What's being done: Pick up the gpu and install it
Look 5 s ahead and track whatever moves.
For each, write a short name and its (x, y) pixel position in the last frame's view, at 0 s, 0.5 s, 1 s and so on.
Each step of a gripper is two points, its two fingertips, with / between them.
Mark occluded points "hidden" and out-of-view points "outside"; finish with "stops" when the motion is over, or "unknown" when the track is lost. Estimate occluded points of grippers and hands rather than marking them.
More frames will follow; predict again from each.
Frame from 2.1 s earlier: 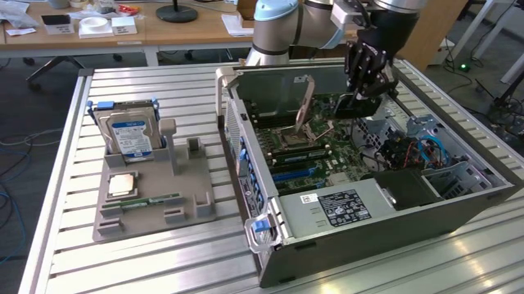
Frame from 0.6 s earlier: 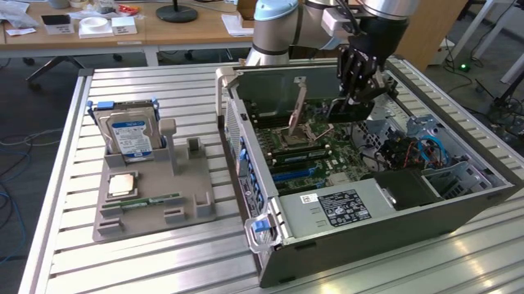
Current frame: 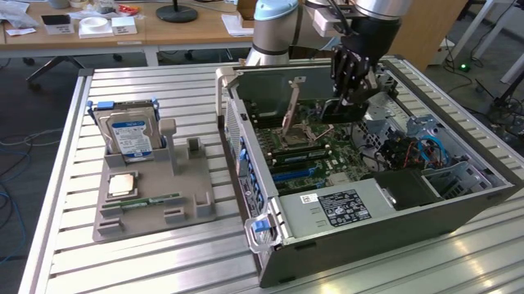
graphics card with metal bracket: (327, 107) (327, 110) (325, 114) (323, 118) (323, 119) (322, 120) (321, 123) (319, 126) (318, 129) (316, 131) (316, 133)
gripper: (336, 106)/(339, 112) (336, 108)/(339, 114) (337, 112)/(340, 118) (334, 115)/(338, 121) (334, 116)/(337, 122) (333, 117)/(337, 123) (331, 121)/(335, 127) (329, 124)/(332, 130) (327, 127)/(331, 133) stops

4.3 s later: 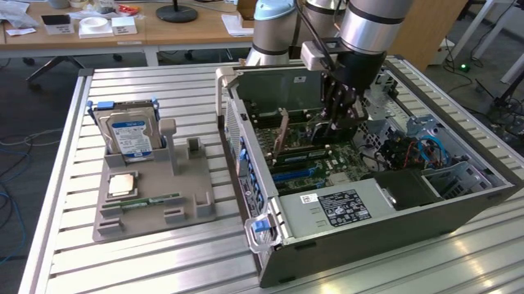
graphics card with metal bracket: (317, 131) (316, 132) (315, 134) (314, 136) (312, 139) (311, 141) (309, 143) (308, 146) stops
gripper: (326, 129)/(330, 135) (326, 129)/(330, 135) (326, 130)/(329, 136) (324, 133)/(328, 140) (322, 137)/(325, 143) (320, 140)/(323, 146) (319, 142)/(322, 148) (318, 145)/(321, 151) stops

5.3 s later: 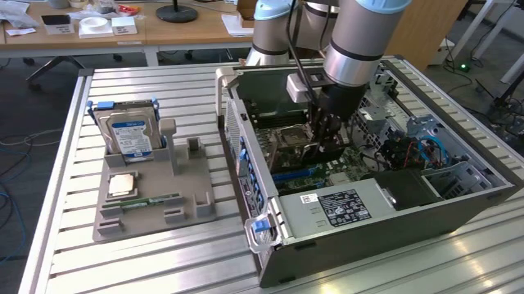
graphics card with metal bracket: (306, 150) (305, 153) (304, 154) (302, 154) (300, 155) (299, 156) stops
gripper: (315, 149)/(319, 156) (314, 151)/(317, 158) (313, 152)/(316, 158) (311, 152)/(314, 159) (309, 154)/(312, 160) (308, 155)/(311, 161) (307, 155)/(310, 162) stops

